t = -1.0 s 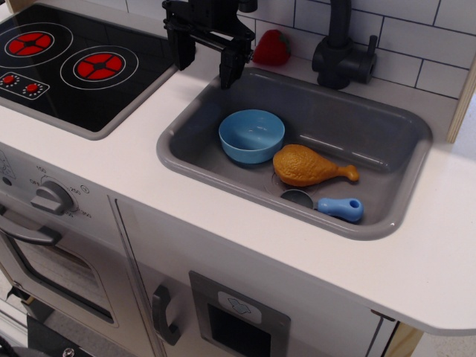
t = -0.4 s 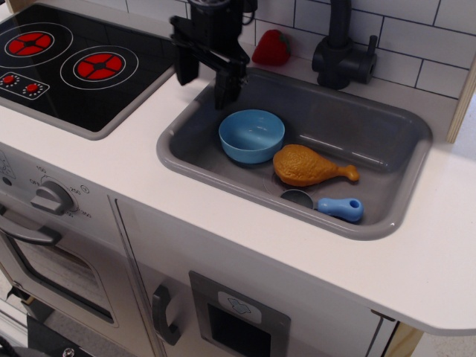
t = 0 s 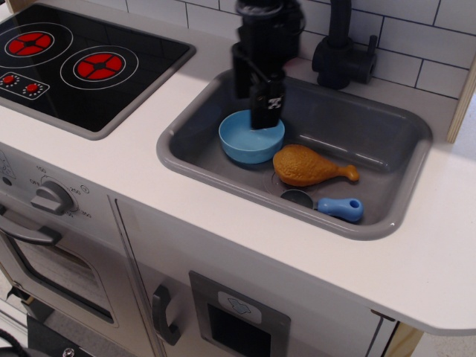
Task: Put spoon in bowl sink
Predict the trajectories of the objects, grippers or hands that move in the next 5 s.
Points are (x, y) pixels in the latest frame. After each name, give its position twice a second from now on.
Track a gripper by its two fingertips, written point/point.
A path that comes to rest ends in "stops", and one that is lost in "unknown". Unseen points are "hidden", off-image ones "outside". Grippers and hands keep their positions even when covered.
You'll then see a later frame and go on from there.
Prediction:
gray spoon with blue handle: (324, 206) (324, 206) (324, 206) (324, 206) (324, 206) (324, 208) (316, 205) (308, 165) (261, 109) (249, 109) (252, 111)
black robot gripper: (242, 97)/(263, 127) (292, 135)/(302, 171) (338, 167)/(338, 206) (345, 178)/(347, 215) (353, 190)/(356, 224) (348, 204)/(353, 222) (341, 203)/(347, 221) (335, 161)/(343, 178) (283, 98)/(295, 115) (268, 98)/(282, 113) (269, 97)/(284, 112)

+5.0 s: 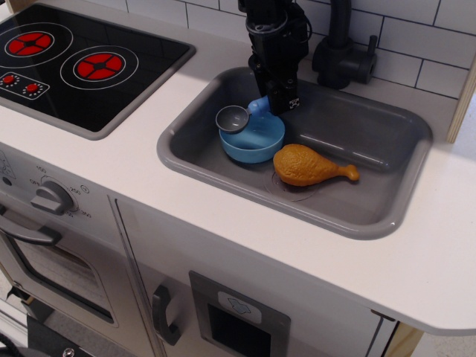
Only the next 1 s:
gray spoon with blue handle: (252, 111) (261, 124) (262, 126)
black robot gripper: (269, 97)/(284, 112) (266, 95)/(286, 116) (265, 78)/(291, 106)

